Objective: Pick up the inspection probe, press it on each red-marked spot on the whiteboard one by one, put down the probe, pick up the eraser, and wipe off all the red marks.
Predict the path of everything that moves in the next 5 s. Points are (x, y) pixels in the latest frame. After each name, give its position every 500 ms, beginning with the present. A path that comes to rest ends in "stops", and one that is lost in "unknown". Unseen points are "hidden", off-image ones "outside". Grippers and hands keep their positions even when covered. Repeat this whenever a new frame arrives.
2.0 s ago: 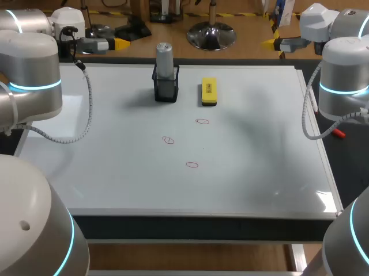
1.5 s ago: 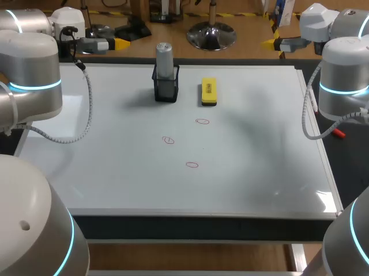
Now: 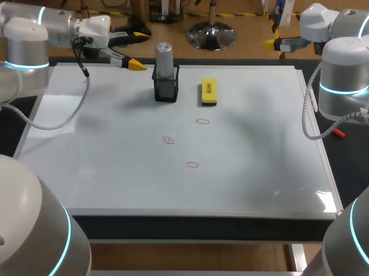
silver cylindrical probe: (165, 70) (165, 70) (165, 70) (165, 70) (165, 70) (165, 70) (166, 66) (165, 58) (161, 48) (154, 41) (141, 40)
robot's left gripper: (148, 51) (160, 54) (169, 55) (176, 56) (175, 58) (177, 59) (176, 57) (176, 48) (172, 35) (168, 25) (151, 26)

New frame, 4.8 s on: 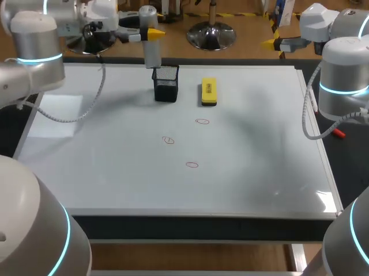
silver cylindrical probe: (150, 37) (128, 44) (115, 54) (111, 58) stops
robot's left gripper: (160, 24) (137, 31) (122, 40) (119, 46) stops
robot's right gripper: (279, 31) (279, 31) (279, 31) (279, 31) (279, 31) (266, 34) (247, 38) (236, 42) (232, 40) (231, 41) (223, 56)

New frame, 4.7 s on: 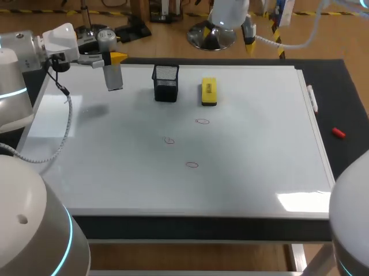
yellow whiteboard eraser: (209, 91) (209, 91) (209, 91) (209, 91) (209, 91) (209, 91) (220, 85) (244, 86) (257, 94) (269, 103) (280, 110)
robot's right gripper: (227, 47) (219, 62) (215, 75) (211, 85) (211, 90) (211, 92) (221, 86) (246, 86) (270, 100) (281, 110) (281, 110)

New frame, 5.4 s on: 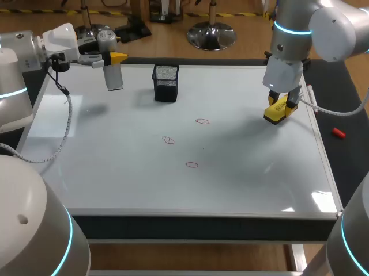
silver cylindrical probe: (111, 60) (115, 63) (136, 79) (147, 95) (158, 111) (163, 114) (165, 115) (165, 115) (165, 115) (151, 110) (130, 111)
robot's left gripper: (119, 46) (124, 50) (146, 66) (160, 88) (168, 99) (173, 102) (176, 103) (176, 103) (175, 103) (162, 96) (139, 96)

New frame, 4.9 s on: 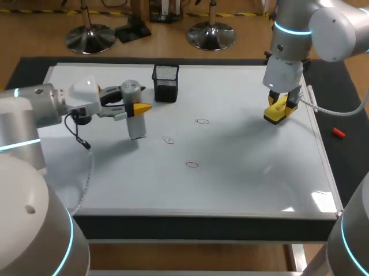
silver cylindrical probe: (134, 110) (114, 113) (97, 118) (82, 122) stops
yellow whiteboard eraser: (280, 110) (280, 110) (280, 110) (280, 110) (280, 110) (273, 111) (249, 121) (216, 131) (183, 136) (162, 138) (157, 139)
robot's left gripper: (144, 95) (122, 98) (99, 102) (88, 106) stops
robot's right gripper: (281, 110) (281, 110) (281, 110) (281, 110) (281, 110) (279, 110) (252, 120) (218, 131) (183, 135) (161, 137) (157, 138)

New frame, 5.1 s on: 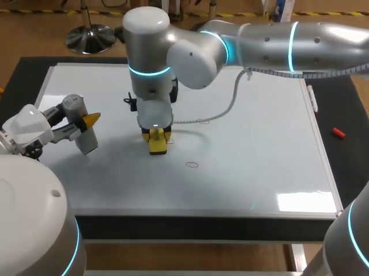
silver cylindrical probe: (81, 124) (81, 124) (81, 124) (81, 124) (81, 124) (81, 124) (81, 124) (82, 123) (90, 118) (109, 110) (146, 101)
yellow whiteboard eraser: (157, 139) (166, 137) (179, 138) (194, 126) (228, 118) (264, 121) (282, 124) (287, 126) stops
robot's left gripper: (86, 107) (86, 107) (86, 107) (86, 107) (86, 107) (86, 107) (86, 107) (86, 107) (88, 106) (115, 94) (154, 86)
robot's right gripper: (157, 139) (167, 138) (181, 137) (192, 126) (229, 116) (267, 120) (286, 126) stops

